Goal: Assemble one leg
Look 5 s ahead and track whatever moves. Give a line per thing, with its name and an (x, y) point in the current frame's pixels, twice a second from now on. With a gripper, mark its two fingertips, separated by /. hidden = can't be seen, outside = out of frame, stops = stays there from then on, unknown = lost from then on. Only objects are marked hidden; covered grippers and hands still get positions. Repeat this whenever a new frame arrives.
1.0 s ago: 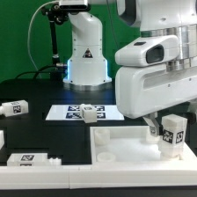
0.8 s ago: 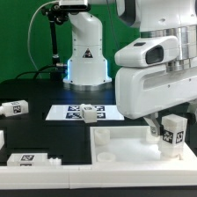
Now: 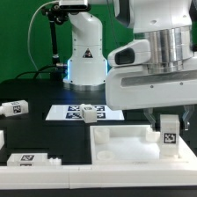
white table leg with tags: (170, 136) (171, 137) (173, 137) (173, 137) (173, 137) (174, 137) (171, 137) stops
gripper: (161, 131)/(179, 130) (167, 129)/(181, 131) (163, 128)/(189, 131) (157, 132)/(195, 128) (161, 133)/(191, 125) (165, 131)/(182, 129) (166, 129)/(182, 131) (165, 127)/(189, 132) (159, 131)/(195, 128) (154, 136)/(185, 127) (162, 133)/(181, 129)

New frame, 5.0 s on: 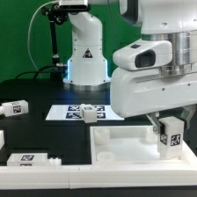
gripper: (162, 133)/(181, 129) (162, 130)/(179, 131) (163, 129)/(177, 133) (157, 131)/(195, 130) (153, 136)/(187, 129) (163, 134)/(177, 131) (163, 132)/(180, 133) (162, 130)/(176, 134) (165, 130)/(175, 136) (172, 130)/(172, 137) (173, 129)/(172, 137)

